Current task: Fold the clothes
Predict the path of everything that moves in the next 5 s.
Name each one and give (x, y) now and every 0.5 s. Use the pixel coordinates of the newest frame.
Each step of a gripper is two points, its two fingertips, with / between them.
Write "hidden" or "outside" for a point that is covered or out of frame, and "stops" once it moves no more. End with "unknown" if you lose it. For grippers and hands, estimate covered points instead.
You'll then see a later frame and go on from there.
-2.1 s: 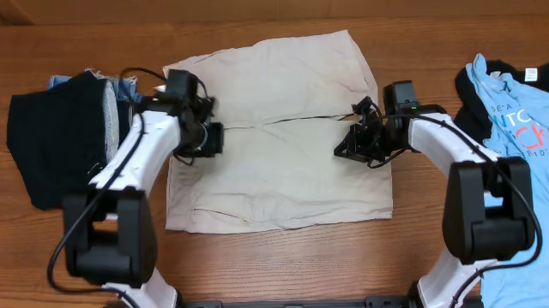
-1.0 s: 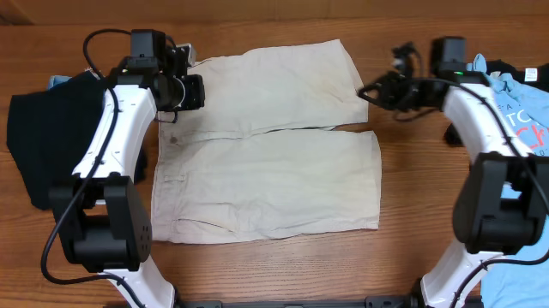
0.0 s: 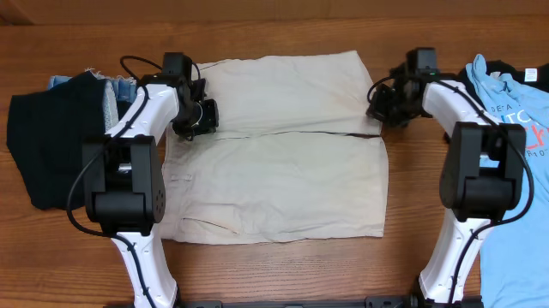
beige shorts: (274, 150) (280, 155) (286, 160) stops
robot's left gripper: (210, 127)/(210, 127) (211, 92)/(212, 92) (223, 107)/(223, 107) (217, 113)/(219, 113) (193, 80)/(211, 76) (175, 82)/(192, 79) (179, 201)/(194, 195) (183, 257)/(214, 238) (191, 252)/(201, 245) (166, 246)/(190, 225) (179, 245)/(185, 240)
robot's right gripper: (373, 117)/(373, 117) (371, 70)/(371, 70) (312, 101)/(312, 101) (398, 98)/(398, 98) (426, 81)/(433, 89) (425, 100)/(439, 117) (419, 130)/(439, 151) (411, 147)/(431, 167) stops

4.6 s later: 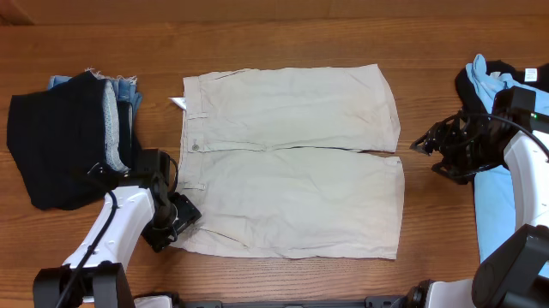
beige shorts: (288, 163) (290, 162) (292, 160) (294, 156) (297, 152) (297, 152) (297, 152) (295, 149) (289, 140) (280, 138) (278, 146)
robot's left gripper: (167, 241)/(190, 221) (180, 244)/(185, 240) (184, 208)/(188, 205) (188, 201)/(191, 200) (187, 196)/(193, 190) (185, 194)/(195, 186) (184, 194)/(196, 186) (193, 194)/(194, 194) (182, 193)/(183, 193) (176, 204)/(180, 202) (164, 230)/(198, 209)
robot's right gripper: (411, 146)/(432, 166) (411, 147)/(432, 166) (411, 147)/(432, 166) (396, 202)/(410, 219) (389, 217)/(406, 239) (370, 232)/(390, 253) (368, 245)/(381, 261) (379, 238)/(380, 238) (389, 173)/(389, 173) (383, 135)/(383, 135) (386, 149)/(386, 150)

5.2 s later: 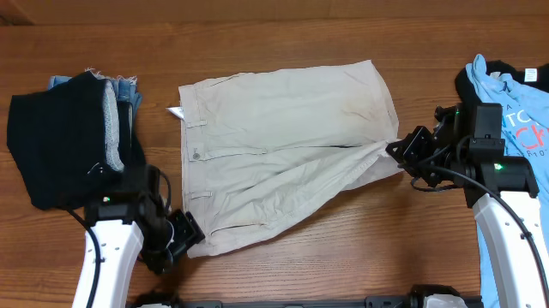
beige shorts: (277, 149) (277, 149) (277, 149) (277, 149) (276, 147) (276, 146) (279, 132) (285, 120) stops
robot's left gripper: (179, 260)/(202, 240) (191, 263)/(201, 249) (188, 256)/(197, 243) (196, 248)/(200, 243) (197, 263)/(208, 249) (205, 254)/(205, 253) (174, 199)/(174, 199) (160, 117)/(160, 116) (173, 103)/(177, 99) (150, 78)/(167, 66) (201, 108)/(223, 105)
robot's right gripper: (387, 149)/(387, 149) (388, 149)/(388, 149) (388, 151)/(388, 151) (388, 149)/(388, 149) (388, 148)/(388, 148) (389, 145)/(389, 145) (397, 111)/(397, 111) (382, 76)/(382, 76) (378, 72)/(378, 72) (398, 77)/(405, 85) (357, 88)/(372, 96)

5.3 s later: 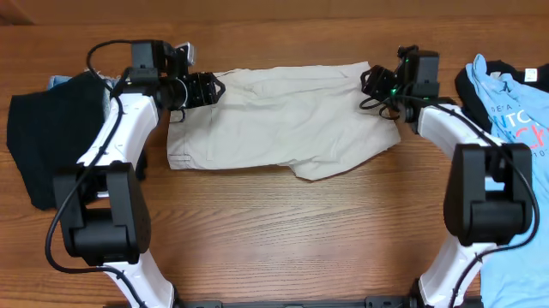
robot's left gripper: (199, 92)/(222, 87) (194, 85)/(213, 79) (176, 92)/(198, 83) (169, 92)/(172, 91) (157, 89)/(175, 82) (184, 86)/(184, 86) (169, 76)/(169, 76) (161, 81)/(161, 81) (142, 94)/(170, 76) (210, 101)/(213, 101) (203, 120)/(207, 120)
robot's right gripper: (364, 78)/(380, 86) (367, 79)/(379, 85) (365, 71)/(365, 71) (366, 50)/(366, 50) (375, 56)/(375, 56) (374, 57)/(374, 57) (374, 57)/(374, 57) (372, 51)/(372, 51) (382, 57)/(398, 65) (366, 124)/(368, 126) (374, 128)/(375, 129)

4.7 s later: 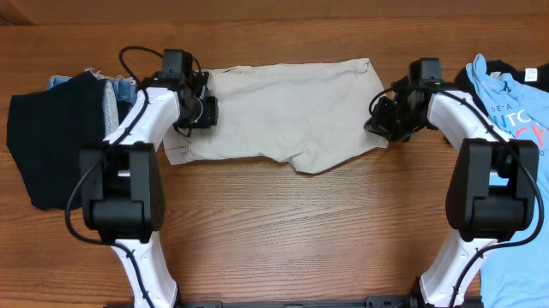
beige shorts: (280, 114) (280, 117) (282, 124) (286, 124) (289, 124) (292, 124) (291, 124) (289, 125) (287, 125) (290, 125) (292, 125)
robot's left gripper: (208, 119)/(210, 119) (198, 119)/(202, 119) (186, 88)/(205, 86) (226, 138)/(239, 139) (223, 154)/(236, 154) (236, 104)/(242, 105) (261, 104)/(265, 105) (244, 95)/(247, 95) (193, 69)/(200, 68) (235, 125)/(240, 125) (233, 161)/(235, 161)
robot's right gripper: (366, 126)/(370, 128) (389, 137)/(389, 137) (394, 106)/(397, 107) (325, 112)/(327, 112) (367, 90)/(367, 91) (378, 91)/(380, 93) (311, 153)/(317, 152) (317, 179)/(317, 179) (322, 185)/(322, 185) (351, 134)/(351, 134) (398, 139)/(398, 139)

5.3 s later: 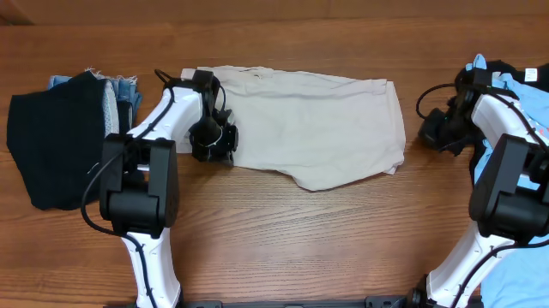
beige shorts: (293, 125) (293, 125) (293, 125) (293, 125) (293, 125) (293, 125) (296, 125) (296, 130) (256, 138) (261, 138) (264, 137)
robot's left gripper: (229, 161)/(230, 161) (234, 101)/(236, 101) (225, 112)/(228, 111) (219, 119)/(221, 119) (171, 112)/(207, 101) (161, 118)/(192, 102) (189, 120)/(207, 111) (203, 122)/(203, 121) (155, 80)/(156, 80) (253, 92)/(255, 92) (283, 111)/(317, 120)
robot's right gripper: (422, 144)/(422, 144) (328, 100)/(328, 100) (296, 112)/(296, 112) (388, 110)/(388, 110) (407, 84)/(414, 91) (388, 90)/(396, 96) stops

